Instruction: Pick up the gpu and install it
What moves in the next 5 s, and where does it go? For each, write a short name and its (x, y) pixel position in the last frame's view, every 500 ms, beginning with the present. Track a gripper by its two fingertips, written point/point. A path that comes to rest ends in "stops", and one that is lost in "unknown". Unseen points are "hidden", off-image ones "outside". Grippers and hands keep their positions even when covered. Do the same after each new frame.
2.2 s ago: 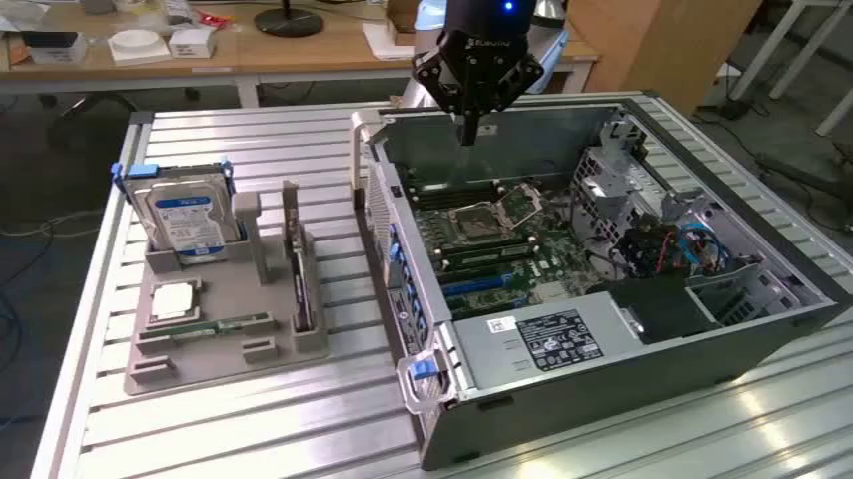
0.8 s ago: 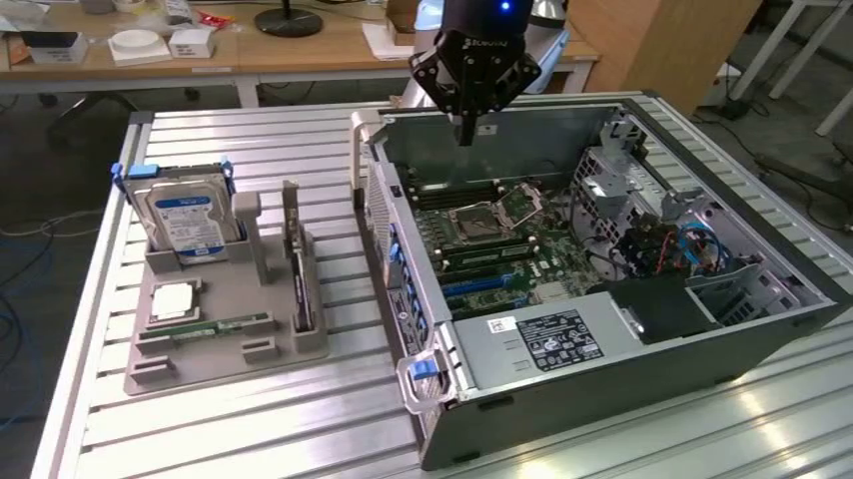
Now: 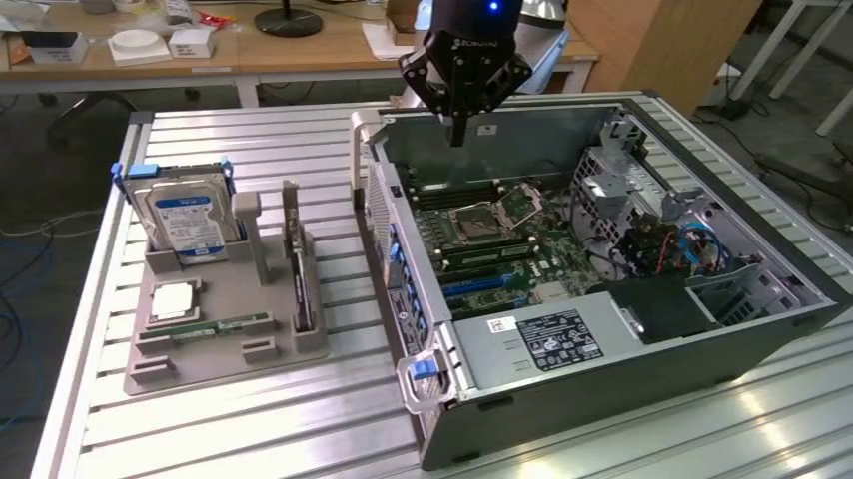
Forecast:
gripper: (452, 145)/(452, 145) (448, 145)/(447, 146) (443, 146)/(443, 146) (439, 147)/(439, 147) (435, 147)/(435, 147) (431, 148)/(430, 148) (426, 148)/(426, 148) (422, 149)/(422, 149) (418, 149)/(418, 150) (414, 150)/(414, 150) (410, 151)/(410, 151)

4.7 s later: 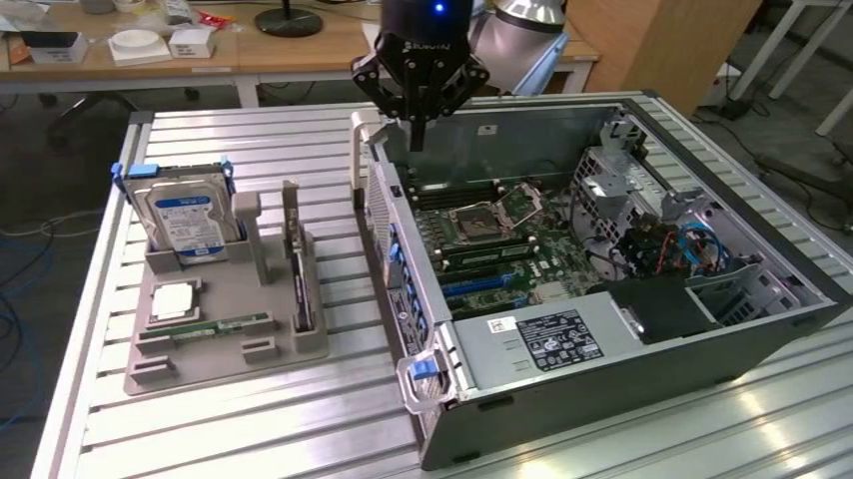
gripper: (412, 150)/(412, 150) (408, 151)/(408, 151) (403, 151)/(402, 152) (397, 152)/(397, 152) (392, 153)/(392, 153) (387, 154)/(387, 154) (381, 155)/(381, 155) (376, 155)/(375, 155) (371, 156)/(371, 156) (366, 157)/(366, 157) (362, 157)/(362, 157)

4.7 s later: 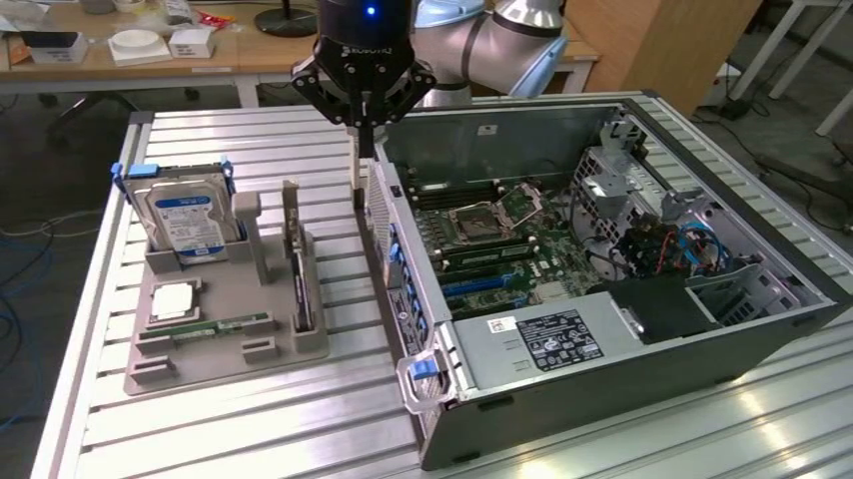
gripper: (364, 157)/(364, 157) (360, 158)/(360, 158) (356, 158)/(356, 158) (351, 159)/(351, 159) (345, 160)/(345, 160) (336, 161)/(336, 161) (327, 162)/(327, 162) (319, 164)/(319, 164) (310, 165)/(309, 165) (301, 166)/(301, 166) (292, 167)/(292, 167)

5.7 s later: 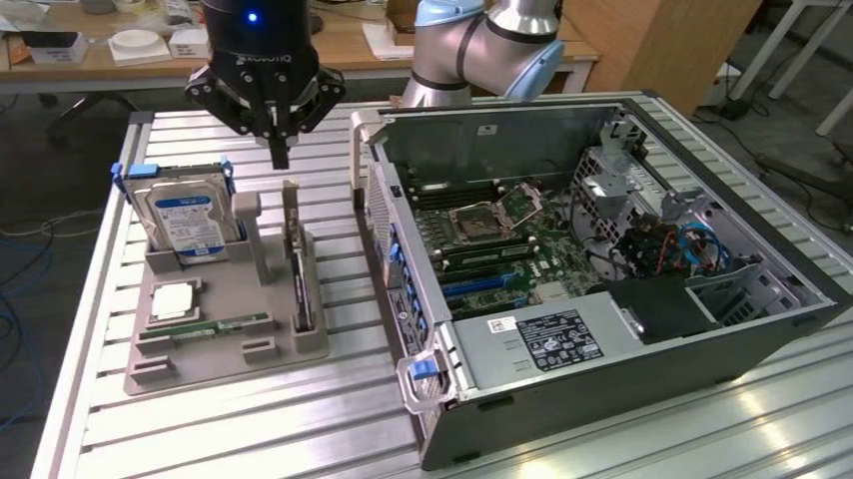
gripper: (281, 169)/(280, 169) (274, 170)/(274, 170) (274, 170)/(274, 170) (274, 170)/(274, 170) (276, 170)/(272, 170) (287, 169)/(260, 170) (296, 167)/(250, 169) (298, 166)/(246, 170) (299, 169)/(246, 173) stops

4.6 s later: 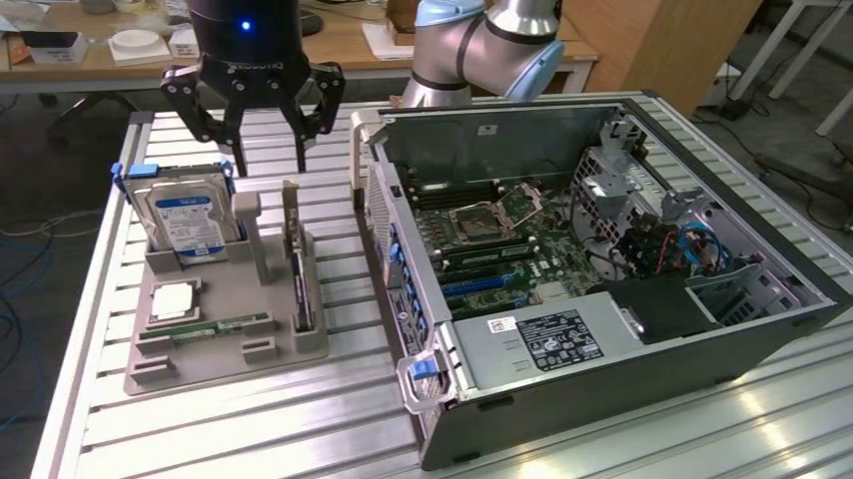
gripper: (299, 172)/(247, 177) (299, 175)/(247, 180) (300, 178)/(248, 183) (300, 181)/(249, 186) (300, 184)/(250, 189) (301, 185)/(250, 190) (301, 188)/(250, 193) (301, 190)/(251, 195) stops

